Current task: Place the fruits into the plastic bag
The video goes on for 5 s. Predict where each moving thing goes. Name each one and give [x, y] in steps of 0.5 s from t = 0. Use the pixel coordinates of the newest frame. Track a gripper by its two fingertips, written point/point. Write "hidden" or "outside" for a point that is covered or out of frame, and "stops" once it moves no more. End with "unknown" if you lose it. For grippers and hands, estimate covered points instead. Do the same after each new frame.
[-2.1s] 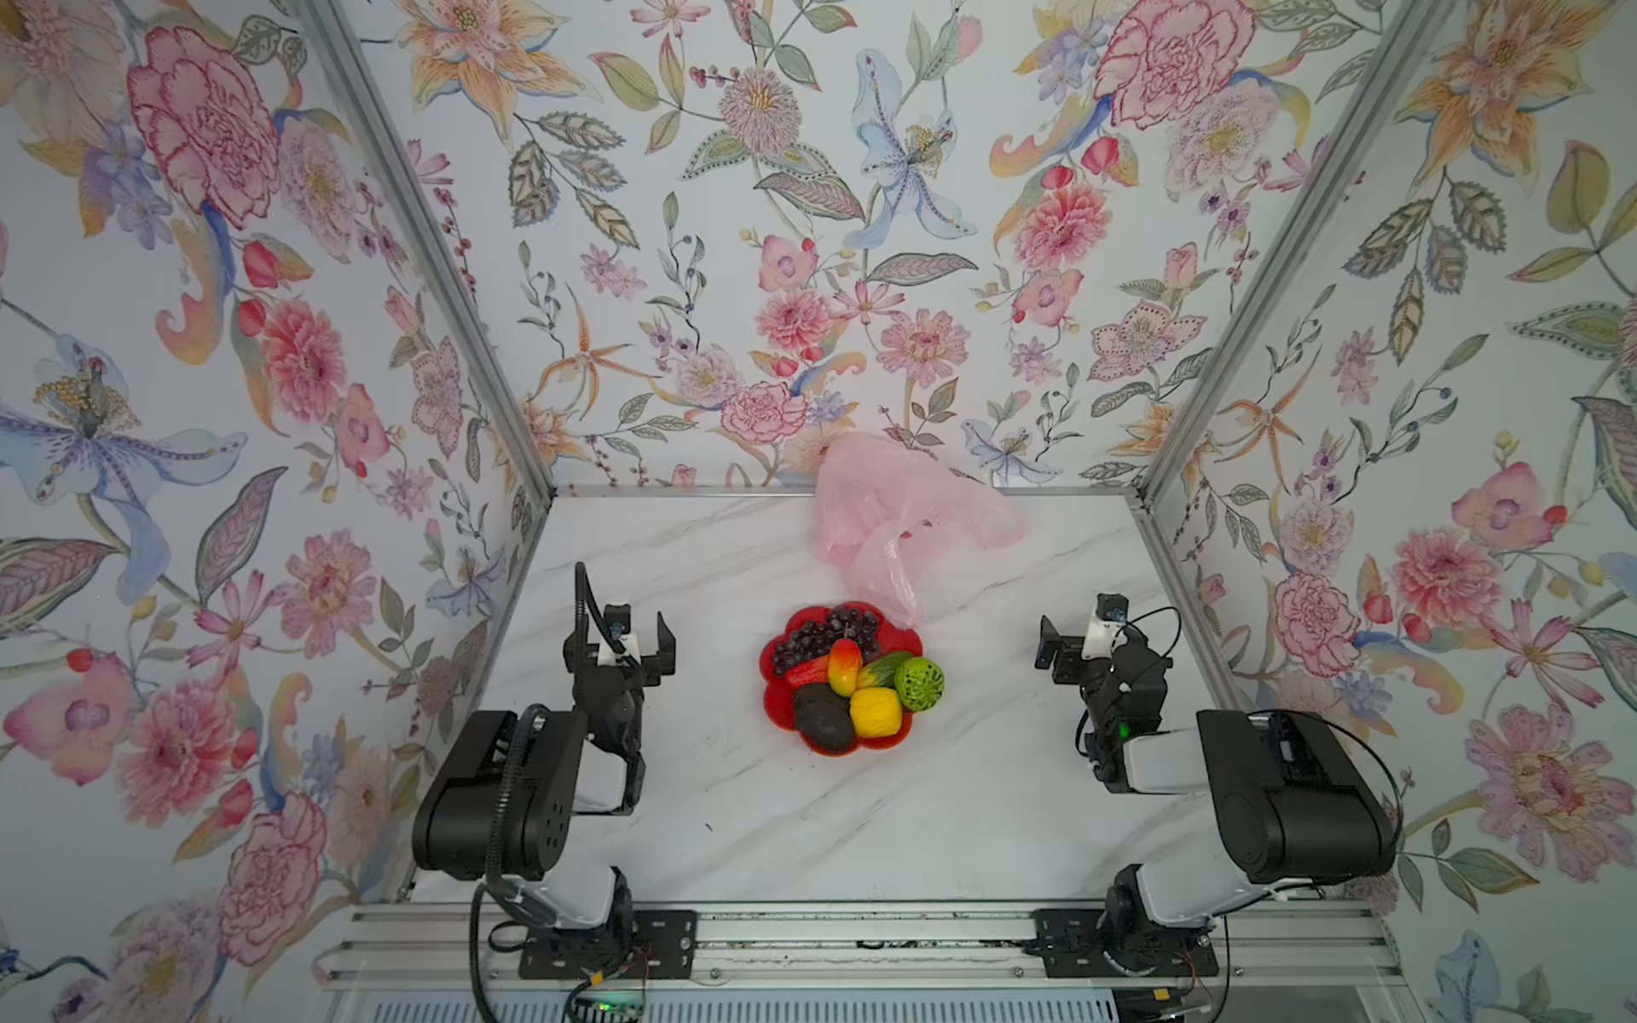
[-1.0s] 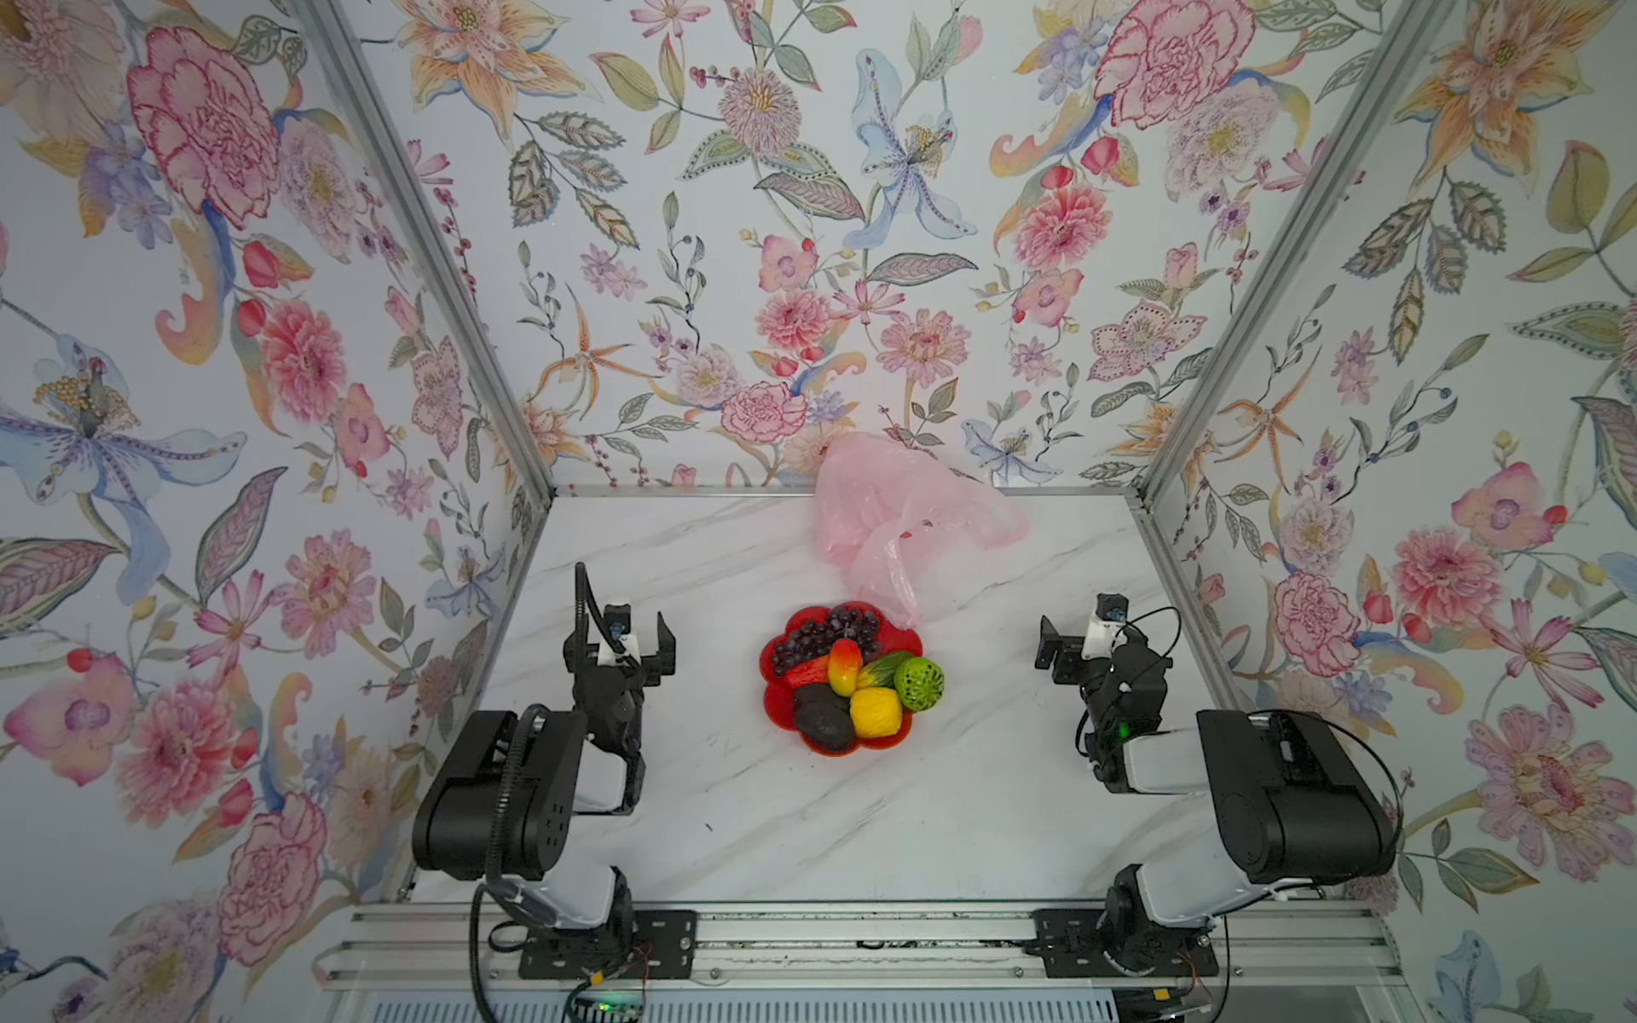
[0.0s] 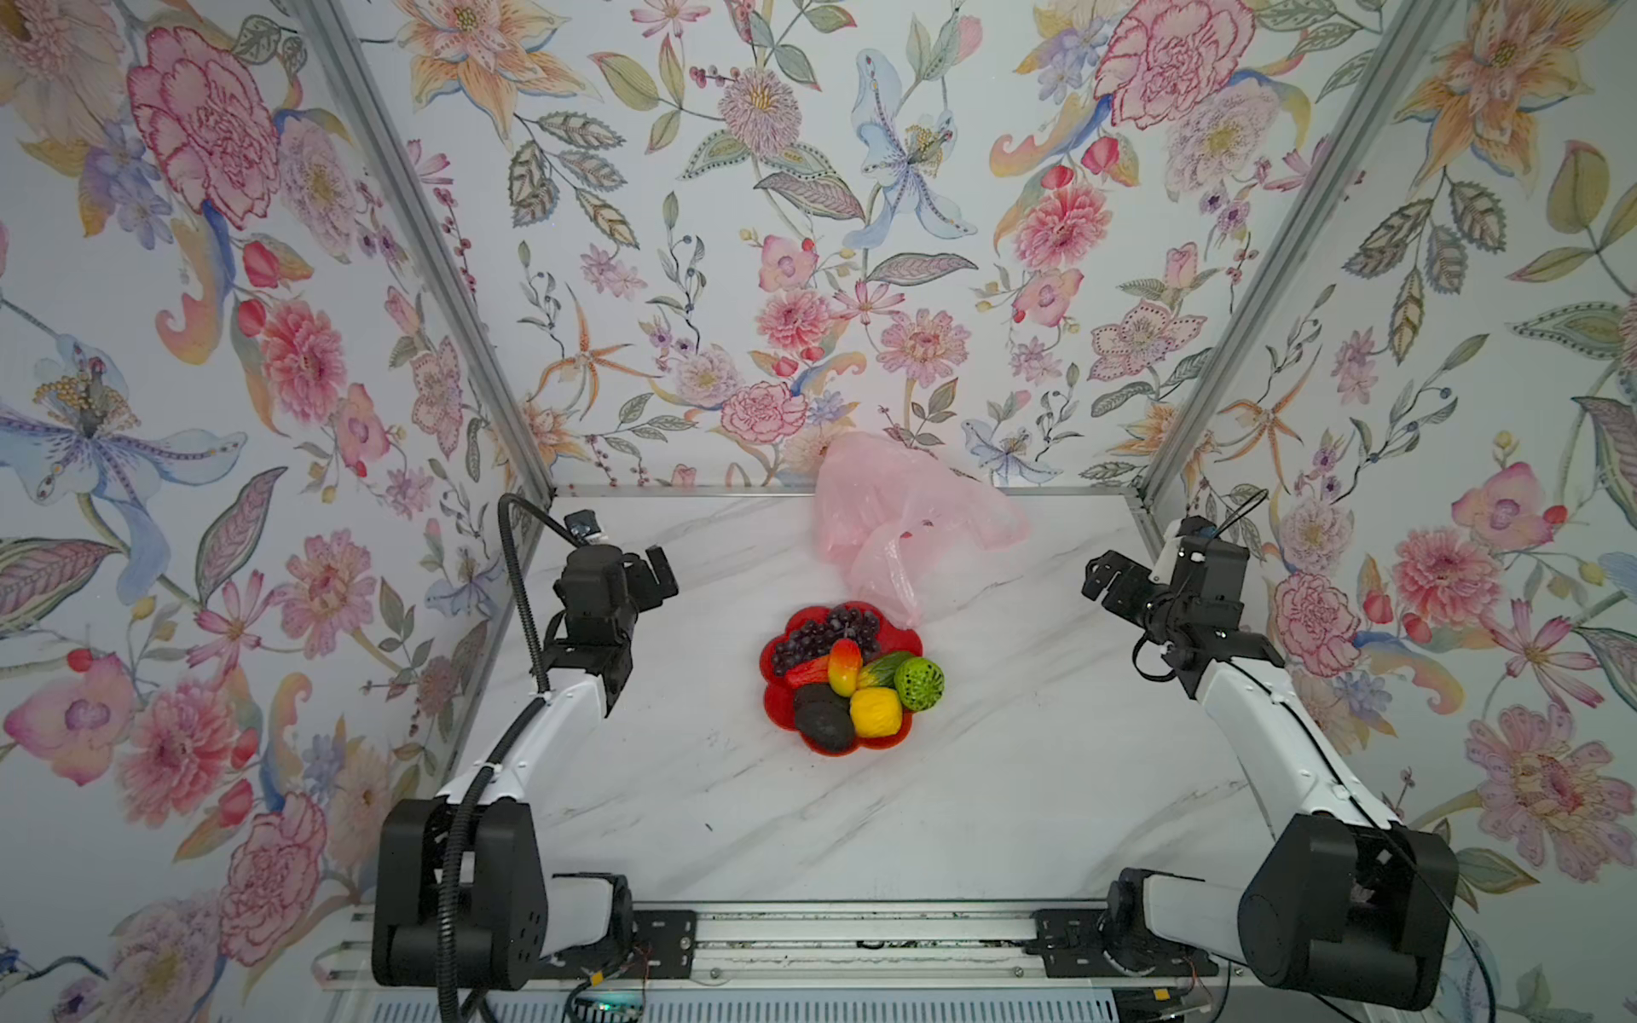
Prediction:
robot's left gripper: [594, 571]/[656, 550] [658, 577]/[715, 560] [791, 556]/[846, 548] [889, 578]/[943, 578] [890, 588]/[945, 591] [895, 601]/[946, 605] [911, 600]/[947, 602] [924, 593]/[925, 593] [902, 535]/[902, 535] [866, 542]/[867, 542] [856, 547]/[856, 547]
robot's right gripper: [1090, 565]/[1147, 595] [1004, 553]/[1054, 578] [991, 538]/[1040, 564] [1015, 558]/[1063, 588] [1021, 557]/[1066, 587] [1026, 551]/[1070, 582] [1025, 556]/[1068, 587] [1031, 556]/[1073, 588] [1039, 547]/[1087, 574] [964, 571]/[1011, 586] [959, 574]/[999, 586]

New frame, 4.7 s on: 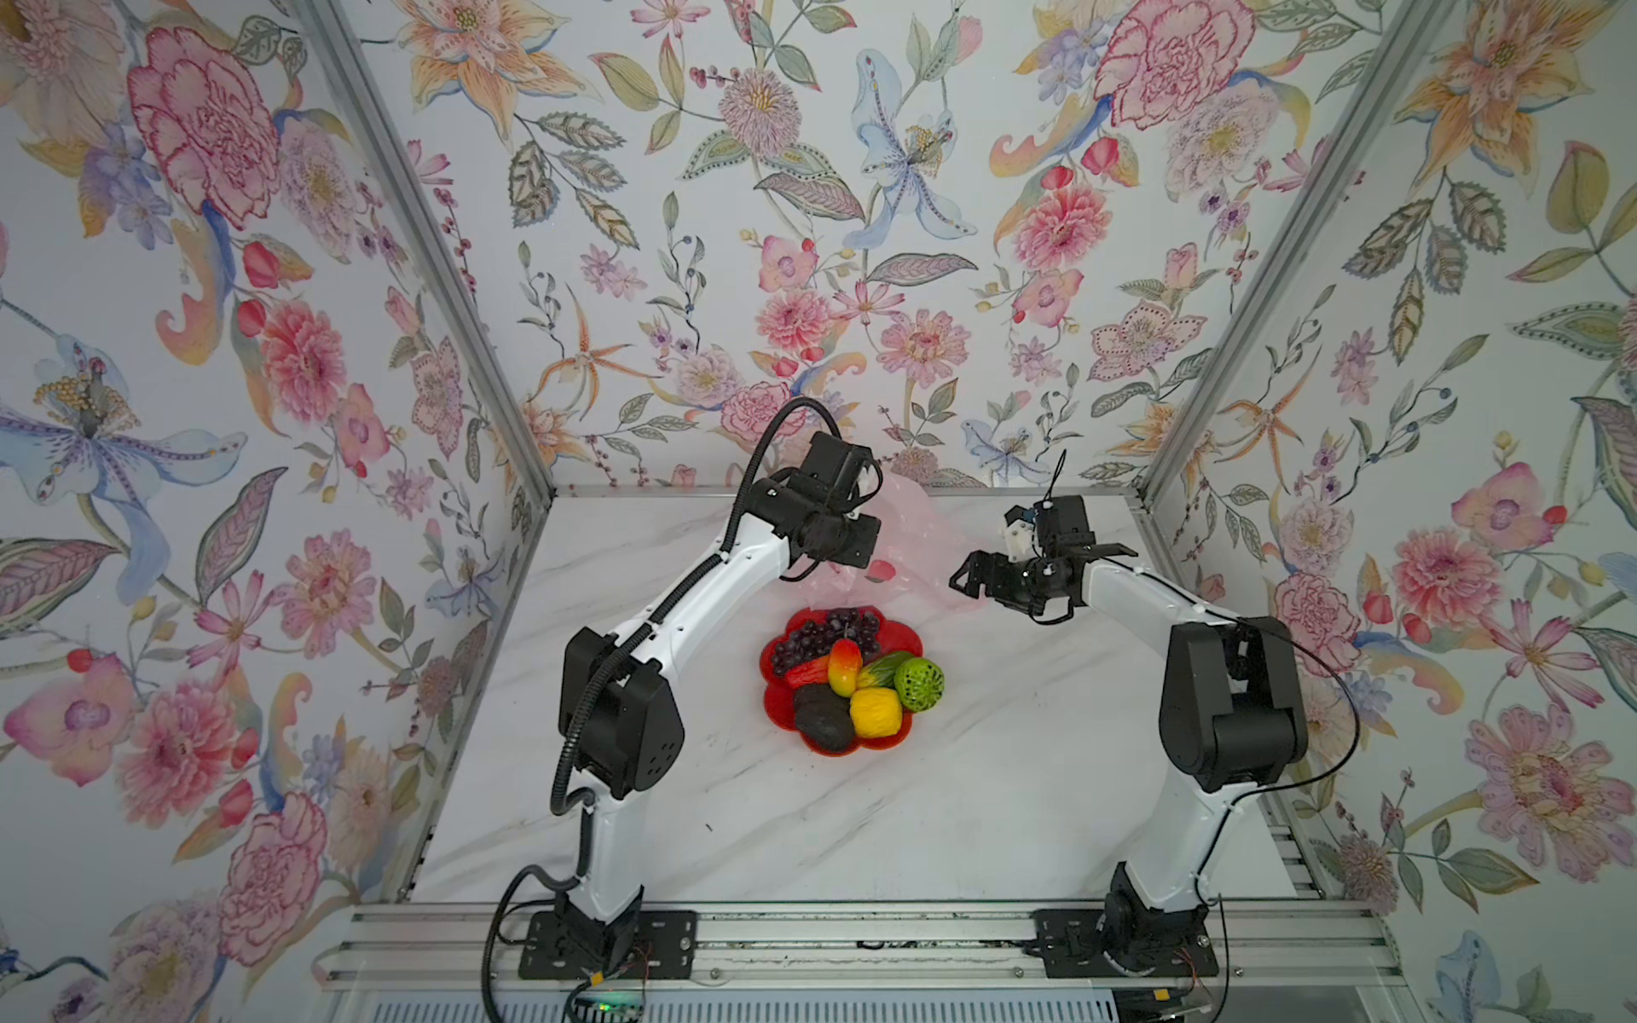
pink plastic bag: [895, 540] [890, 540] [885, 537] [867, 285] [846, 374] [829, 500] [819, 460] [848, 369] [815, 403] [724, 535] [680, 573]
robot's left gripper: [858, 541]/[859, 541] [842, 548]/[842, 548] [814, 536]/[814, 536] [763, 314]/[763, 314] [727, 553]/[727, 553] [717, 473]/[717, 473] [715, 478]/[715, 478] [652, 364]/[653, 364] [699, 570]/[699, 570] [644, 559]/[645, 559] [628, 609]/[628, 609]
robot's right gripper: [951, 583]/[995, 596] [959, 556]/[990, 565] [974, 540]/[975, 540] [986, 260]/[988, 261] [950, 572]/[952, 572] [943, 426]/[944, 426] [919, 445]/[921, 445] [993, 338]/[994, 338] [901, 527]/[902, 527] [822, 450]/[823, 450] [783, 496]/[784, 497]

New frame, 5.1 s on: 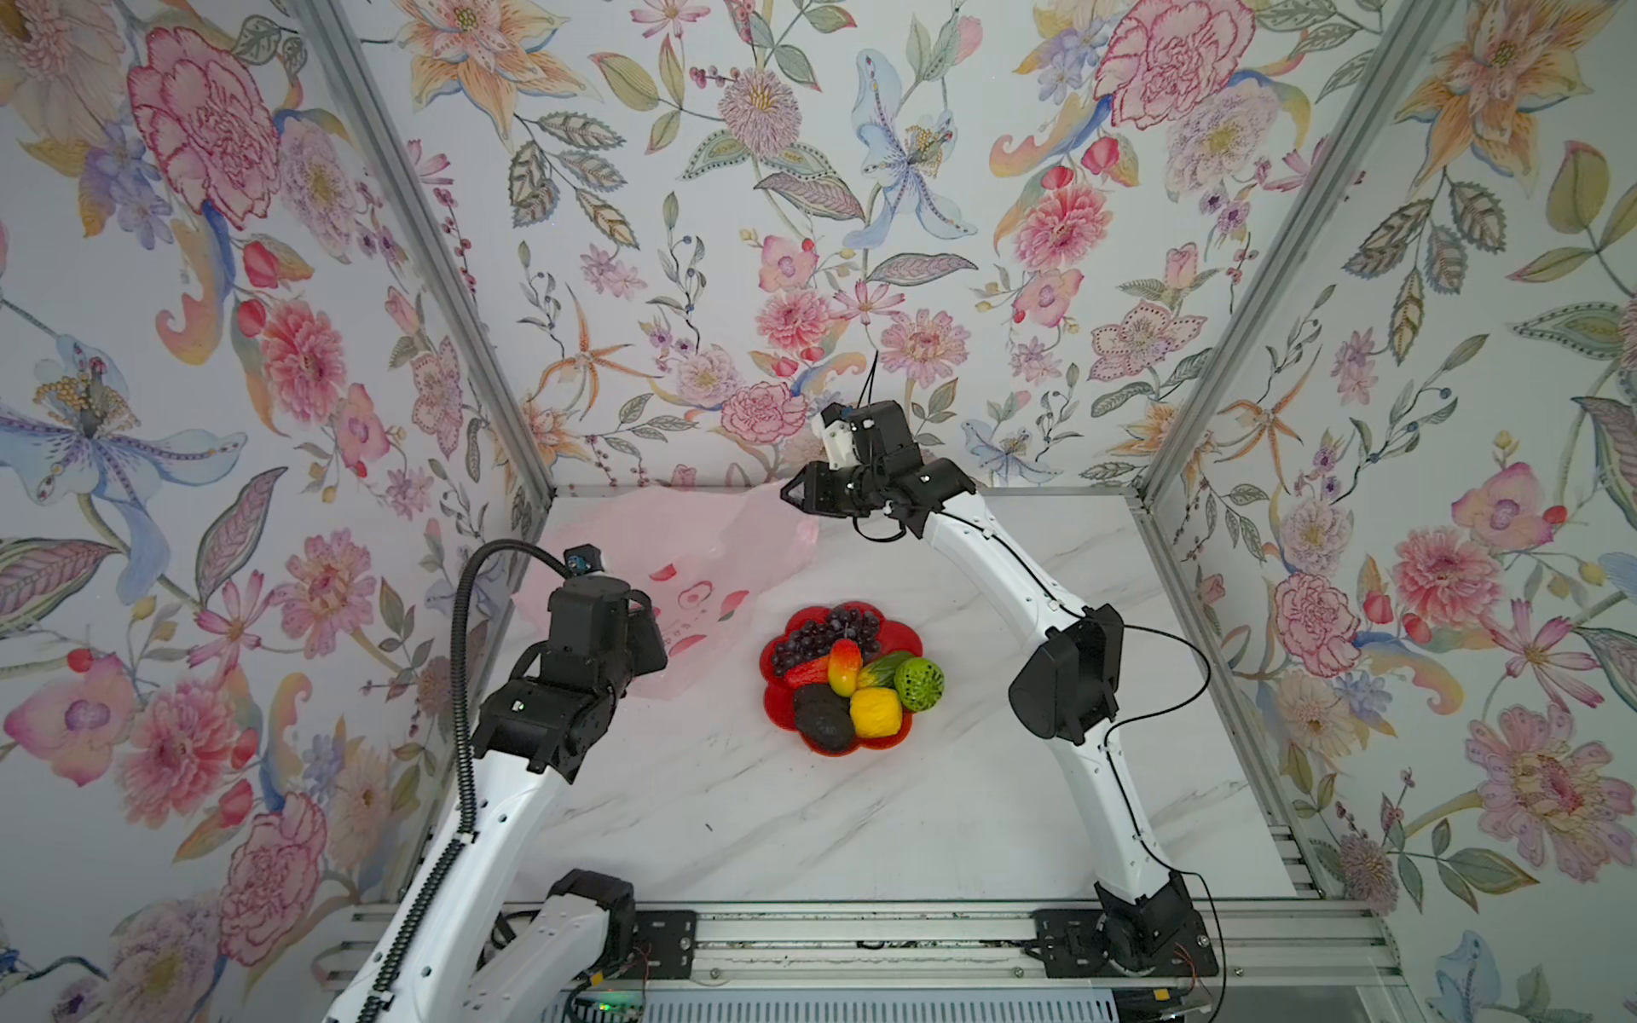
bumpy green fruit: [918, 683] [918, 683] [918, 683] [918, 683] [918, 683] [918, 683] [918, 683] [921, 678] [877, 638] [773, 611] [732, 611]
robot's left gripper: [632, 621]/[632, 621] [656, 634]/[657, 634] [669, 628]/[669, 628] [671, 628]/[672, 628] [672, 630]/[672, 630] [673, 631]/[673, 631] [673, 631]/[674, 631] [677, 631]/[677, 631] [682, 632]/[682, 632] [691, 627]/[691, 627] [706, 617]/[706, 616]
robot's right gripper: [781, 493]/[795, 495] [809, 499]/[858, 506] [885, 532]/[946, 537] [908, 669]/[971, 680] [890, 678]/[950, 691] [893, 683]/[944, 693] [897, 684]/[938, 692] [902, 678]/[938, 685] [876, 623]/[907, 631] [764, 611]/[790, 618] [723, 608]/[745, 620]

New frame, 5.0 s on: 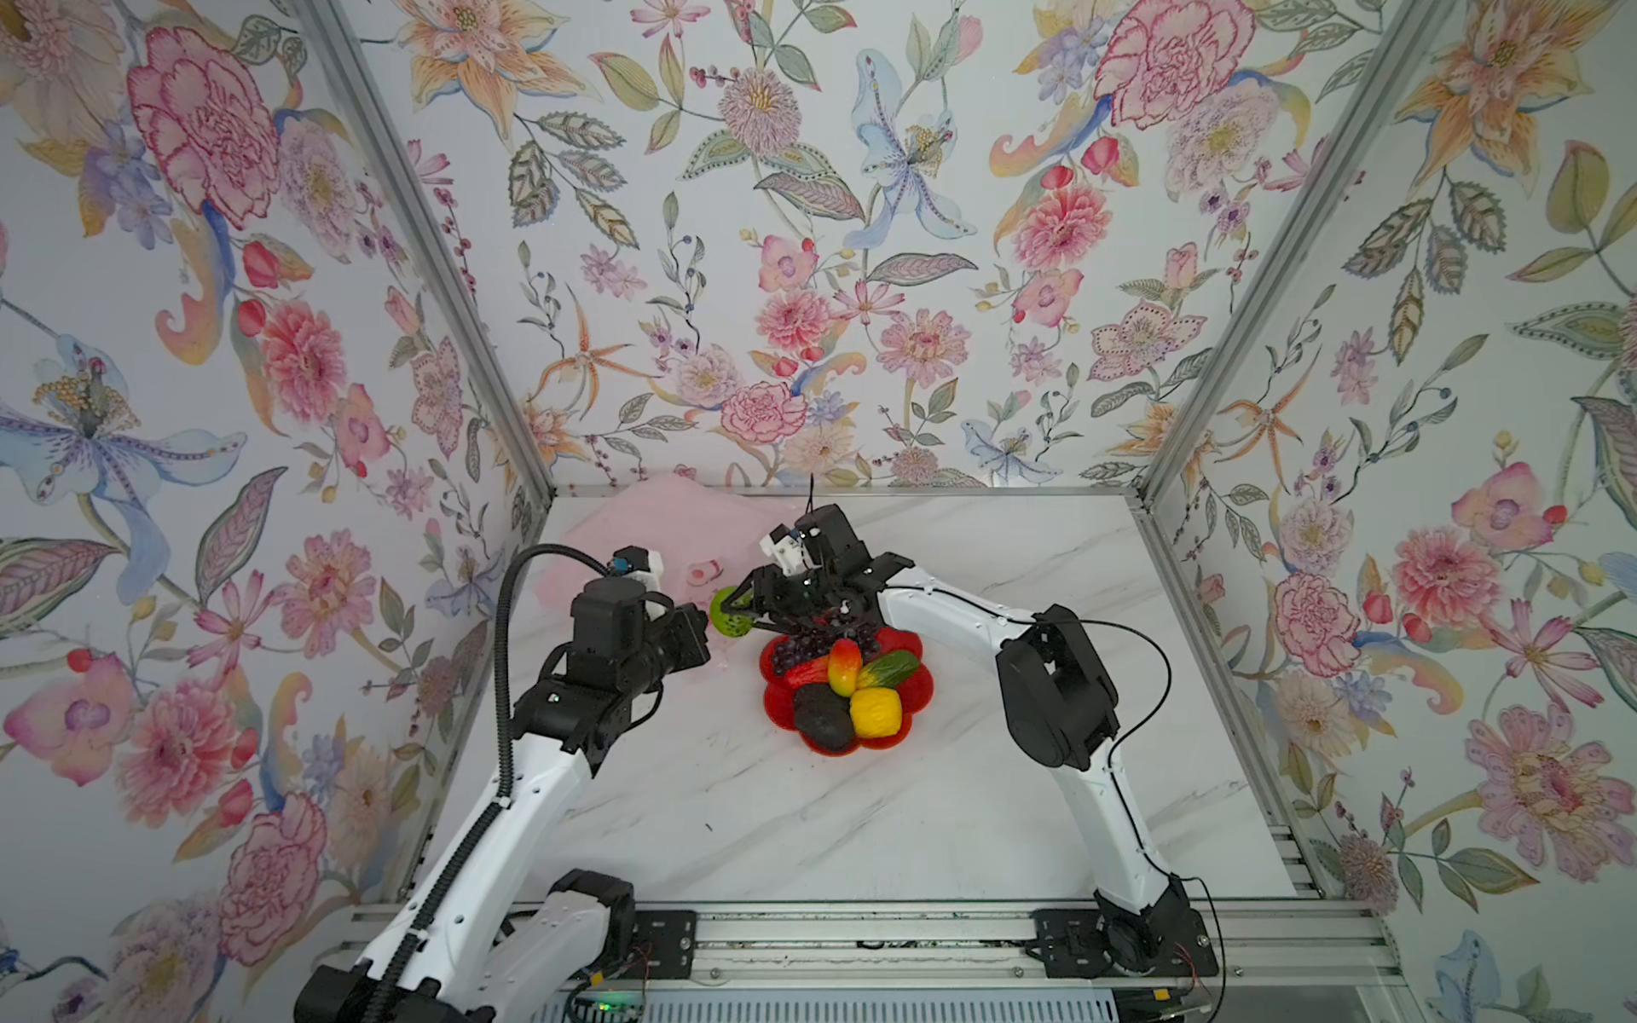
robot's left gripper: [706, 617]/[706, 616] [730, 607]/[730, 607] [747, 608]/[747, 608] [753, 609]/[753, 609] [752, 611]/[752, 611] [740, 616]/[740, 616] [730, 615]/[730, 615] [728, 612]/[728, 612] [726, 609]/[727, 609] [722, 620]/[722, 620] [721, 626]/[722, 626]
robot's right gripper: [723, 608]/[745, 620] [709, 592]/[728, 607] [702, 586]/[722, 602] [689, 579]/[720, 606] [690, 583]/[725, 605] [719, 558]/[760, 575] [768, 584]/[819, 595] [840, 616]/[900, 616] [828, 661]/[885, 658] [818, 674]/[868, 672] [814, 667]/[858, 666]

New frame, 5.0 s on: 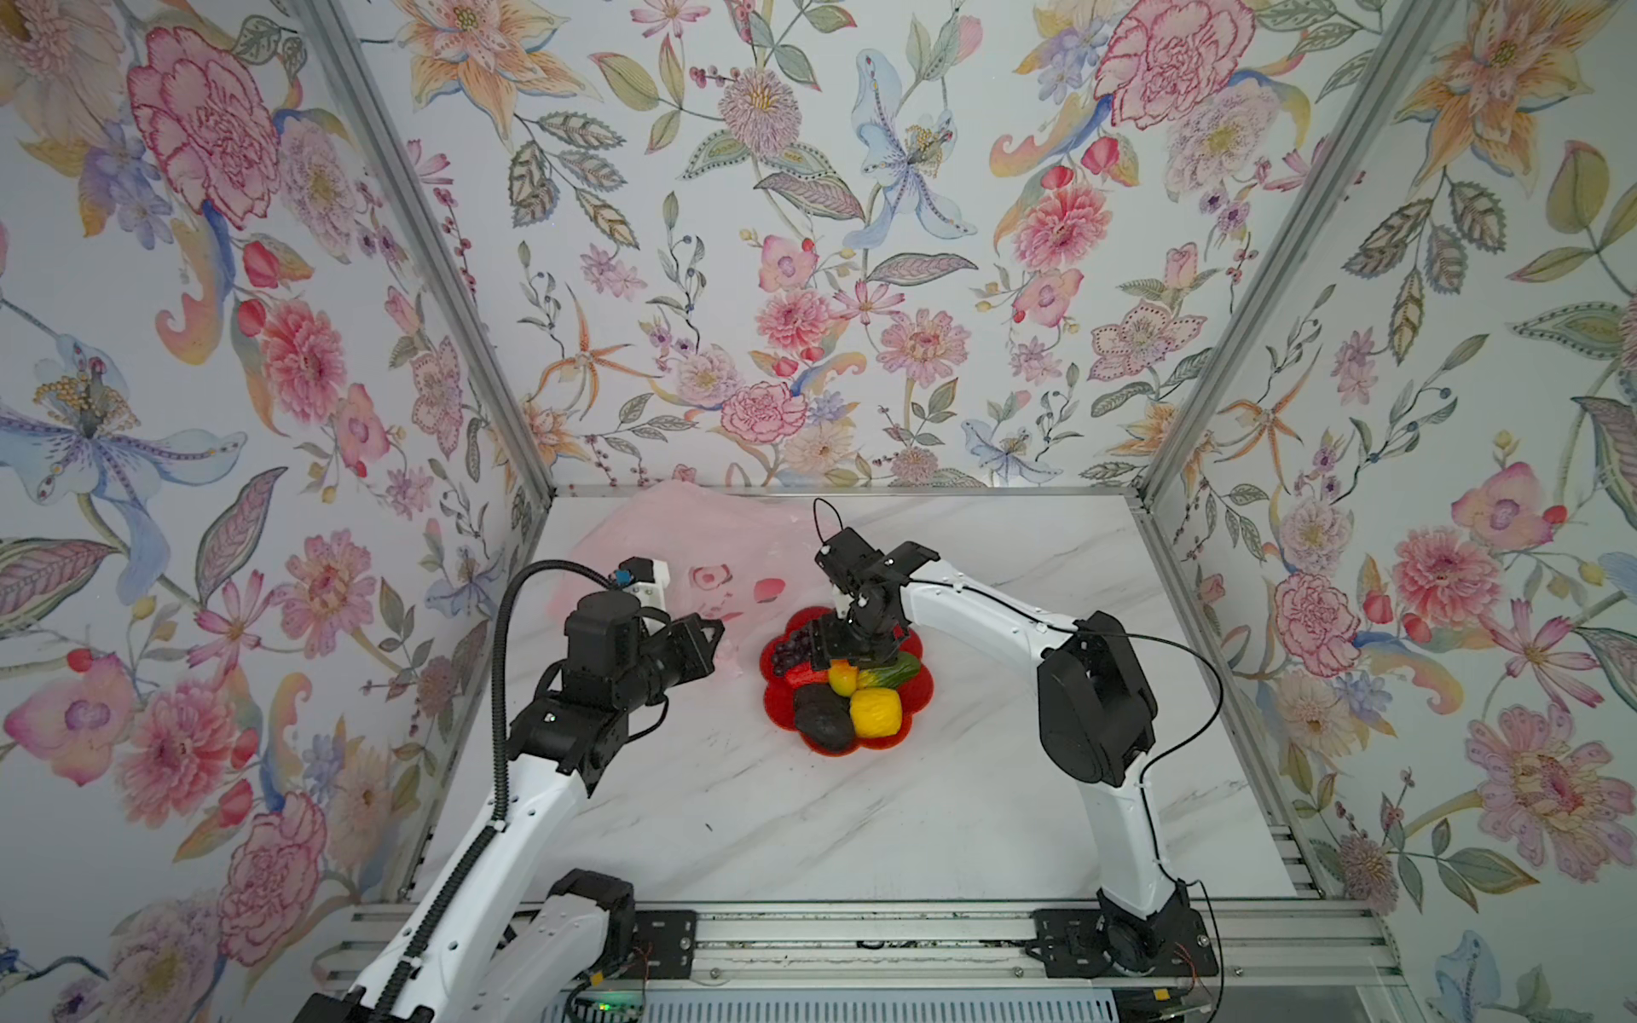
red-yellow mango: [844, 668] [842, 668] [842, 667] [844, 652] [837, 620] [803, 596] [761, 601] [744, 596] [741, 592] [738, 585] [732, 581]
robot's left gripper: [721, 626]/[722, 626] [723, 628]/[723, 628] [723, 630]/[723, 630] [723, 630]/[723, 630] [724, 630]/[724, 630] [727, 628]/[728, 628] [733, 625]/[734, 625] [748, 621]/[749, 620] [763, 617]/[764, 617] stops
robot's right gripper: [814, 667]/[858, 666] [820, 666]/[853, 665] [823, 666]/[851, 665] [826, 650]/[852, 651] [825, 604]/[845, 618] [793, 577]/[805, 597] [751, 581]/[764, 600] [737, 581]/[748, 601] [727, 581]/[738, 600] [724, 568]/[743, 602] [718, 551]/[740, 595]

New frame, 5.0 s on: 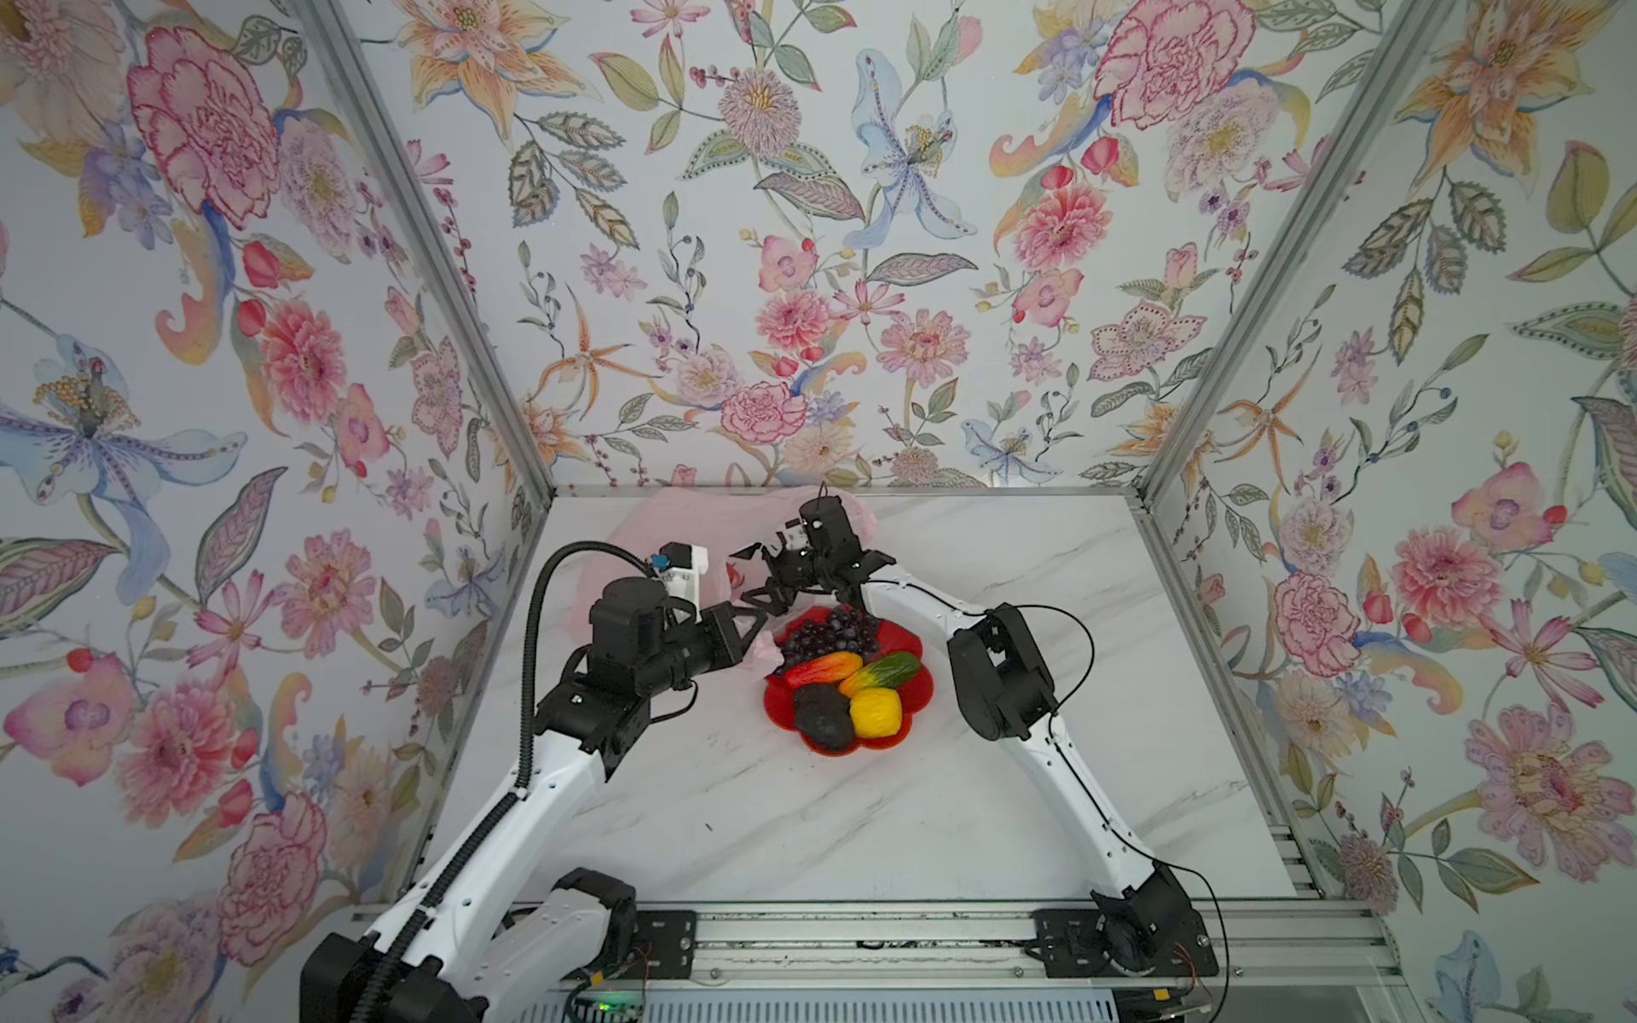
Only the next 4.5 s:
robot's right gripper: [718, 551]/[740, 595] [718, 543]/[748, 580] [708, 550]/[745, 568] [716, 552]/[755, 565] [752, 529]/[799, 535] [798, 550]/[851, 545] [809, 661]/[858, 624] [816, 731]/[857, 684] [806, 746]/[842, 704] [808, 742]/[843, 706]

